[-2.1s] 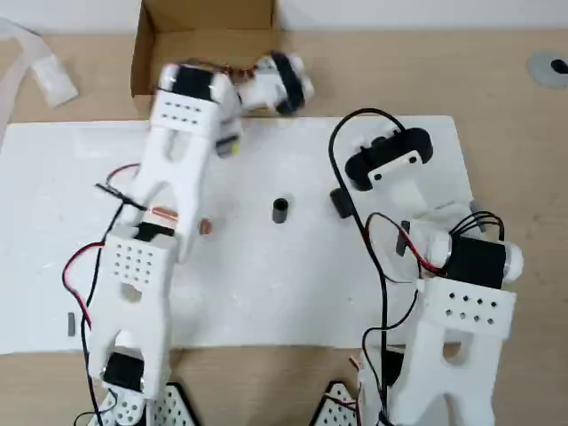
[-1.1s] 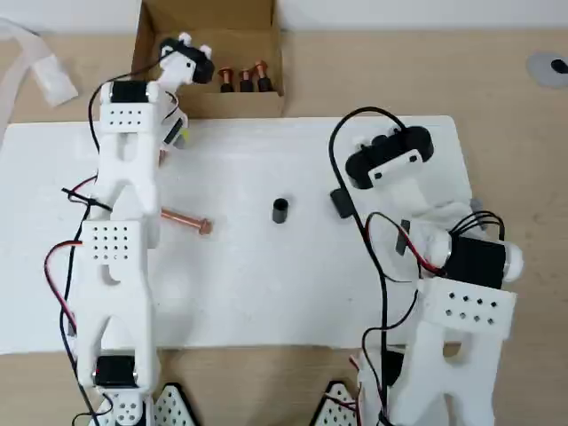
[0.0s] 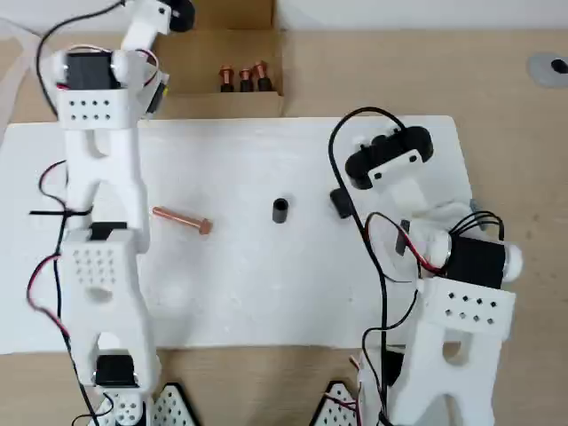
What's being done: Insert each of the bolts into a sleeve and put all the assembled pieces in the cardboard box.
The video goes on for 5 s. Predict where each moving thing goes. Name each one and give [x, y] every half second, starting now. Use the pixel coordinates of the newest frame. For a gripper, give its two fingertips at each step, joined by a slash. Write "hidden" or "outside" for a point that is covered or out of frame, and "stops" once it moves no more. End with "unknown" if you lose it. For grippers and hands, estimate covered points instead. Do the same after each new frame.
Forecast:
copper bolt: hidden [132, 141] [123, 165] [120, 183] [122, 193] [122, 192] [122, 192] [122, 193] [122, 193] [122, 193] [122, 185]
left gripper: [142, 93]/[157, 98] [128, 136]/[148, 141] [117, 169]/[135, 170] [114, 187]/[130, 186] [115, 198]/[132, 197] [115, 197]/[132, 196] [115, 196]/[132, 195] [115, 196]/[132, 195] [115, 196]/[132, 195] [115, 196]/[132, 195] [115, 188]/[132, 187]
right gripper: [377, 184]/[404, 173] [342, 195]/[370, 183] [334, 188]/[362, 176] [325, 186]/[356, 175] [313, 191]/[346, 180] [312, 203]/[346, 191] [324, 204]/[356, 193] [329, 203]/[359, 193] [333, 202]/[357, 194] [333, 173]/[351, 166] [341, 155]/[361, 148]

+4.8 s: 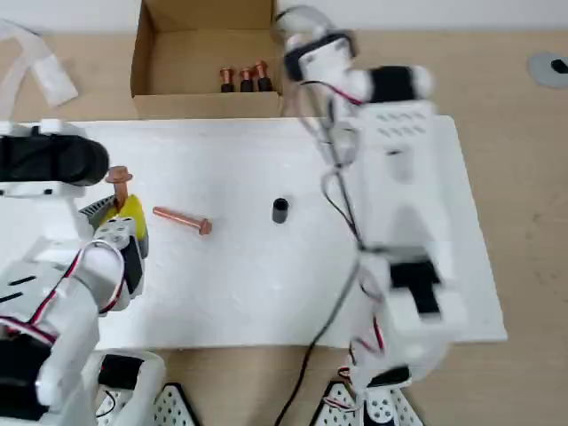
copper bolt: [122, 193] [121, 174] [152, 161] [206, 152] [239, 147] [239, 149] [251, 160] [234, 180] [232, 183] [236, 182] [238, 187]
left gripper: [115, 196]/[132, 195] [113, 175]/[131, 174] [145, 160]/[162, 159] [198, 149]/[215, 150] [231, 141]/[249, 141] [231, 145]/[248, 145] [244, 159]/[260, 159] [225, 176]/[244, 179] [224, 179]/[242, 183] [228, 178]/[246, 181] [229, 181]/[248, 185]
right gripper: [330, 130]/[350, 123] [357, 192]/[377, 186] [334, 220]/[355, 212] [279, 225]/[301, 213] [242, 234]/[260, 215] [238, 242]/[254, 219] [238, 245]/[255, 222] stops

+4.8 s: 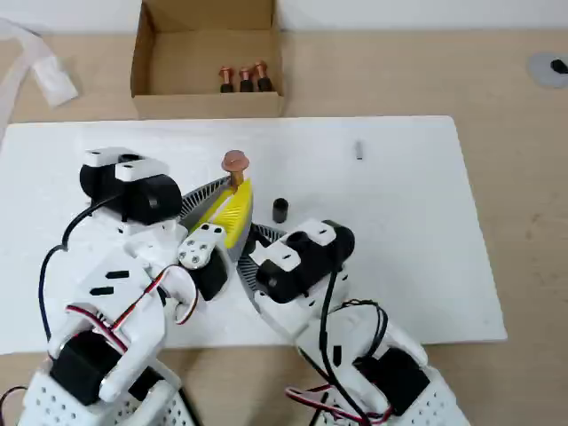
copper bolt: [239, 182] [238, 195] [245, 216] [253, 210] hidden hidden hidden hidden hidden [253, 83] [252, 83]
black sleeve: [250, 239] [251, 238] [250, 238] [254, 221] hidden hidden hidden hidden hidden [254, 90] [254, 90]
left gripper: [231, 177]/[248, 180] [228, 189]/[248, 192] [234, 205]/[263, 211] [206, 215]/[240, 223] [156, 215]/[186, 218] [110, 211]/[131, 207] [110, 211]/[131, 207] [121, 211]/[142, 219] [153, 215]/[165, 248] [178, 217]/[179, 259] [185, 206]/[184, 243]
right gripper: [239, 248]/[254, 225] [241, 248]/[255, 225] [241, 248]/[258, 225] [244, 227]/[263, 210] [244, 159]/[263, 149] [243, 68]/[262, 64] [245, 85]/[264, 81] [253, 75]/[278, 70] [359, 54]/[386, 52] [496, 62]/[524, 65] [499, 105]/[524, 108]

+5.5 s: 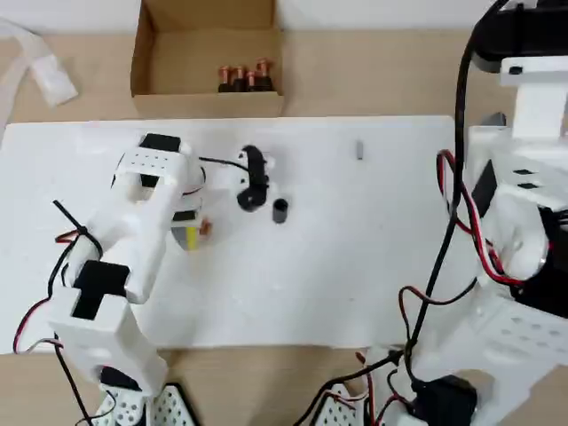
copper bolt: [183, 220] [181, 227] hidden [102, 155] [52, 188] [44, 194] [31, 200] [18, 207] [14, 211] [17, 212] [19, 214]
left gripper: [192, 209]/[190, 245] [191, 206]/[191, 223] [185, 165]/[193, 178] [102, 125]/[118, 126] [36, 150]/[52, 147] [21, 176]/[37, 168] [14, 190]/[30, 180] [6, 204]/[23, 192] [4, 211]/[21, 198] [5, 214]/[23, 199] [7, 216]/[25, 200]
right gripper: [495, 115]/[520, 117] [486, 118]/[515, 119] [463, 123]/[501, 124] [338, 158]/[370, 146] [263, 203]/[291, 184] [258, 198]/[288, 178] [253, 185]/[283, 165] [249, 172]/[279, 152] [249, 174]/[279, 155] [253, 186]/[283, 167] [257, 198]/[286, 180]

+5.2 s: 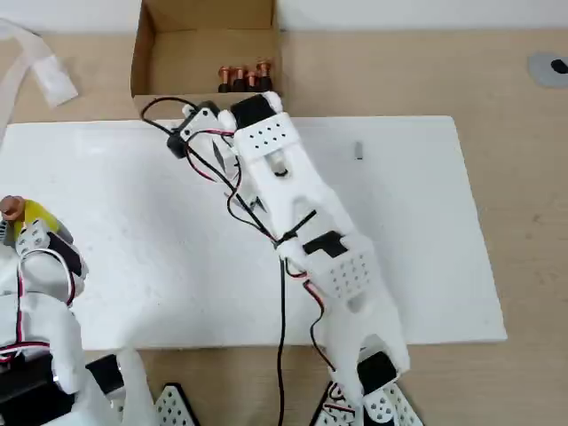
copper bolt: [20, 215] [25, 217] [25, 217] [21, 215] [42, 198] [100, 160] [160, 132] [209, 149] [211, 169] [222, 179] [233, 190]
left gripper: [7, 217]/[26, 201] [11, 221]/[30, 203] [11, 221]/[30, 203] [7, 218]/[26, 200] [25, 200]/[45, 182] [78, 160]/[99, 144] [133, 129]/[157, 114] [183, 141]/[209, 132] [190, 158]/[214, 153] [202, 166]/[226, 163] [214, 175]/[239, 174]
right gripper: [259, 203]/[288, 185] [263, 212]/[290, 193] [270, 209]/[288, 199] [259, 179]/[276, 168] [255, 171]/[273, 159] [263, 196]/[281, 183] [258, 221]/[277, 206] [237, 227]/[258, 212] stops

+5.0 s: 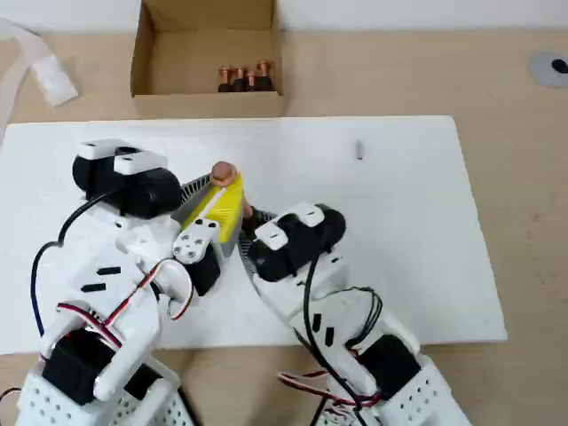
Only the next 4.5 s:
copper bolt: [233, 190] [237, 193] [241, 194] [245, 210] [265, 167] hidden hidden hidden hidden [245, 77]
black sleeve: [248, 219] [248, 220] hidden [248, 221] hidden hidden hidden hidden hidden [246, 83]
left gripper: [214, 175]/[239, 174] [220, 178]/[243, 178] [227, 181]/[250, 181] [219, 196]/[255, 204] [150, 181]/[165, 184] [94, 174]/[102, 176] [95, 176]/[103, 177] [104, 185]/[112, 185] [95, 201]/[110, 200] [99, 222]/[118, 221]
right gripper: [238, 228]/[258, 211] [238, 228]/[258, 211] [239, 228]/[258, 212] [239, 228]/[259, 212] [256, 176]/[276, 162] [234, 65]/[254, 58] [234, 78]/[253, 73] [236, 86]/[257, 80] [251, 62]/[277, 54] [286, 34]/[315, 25]

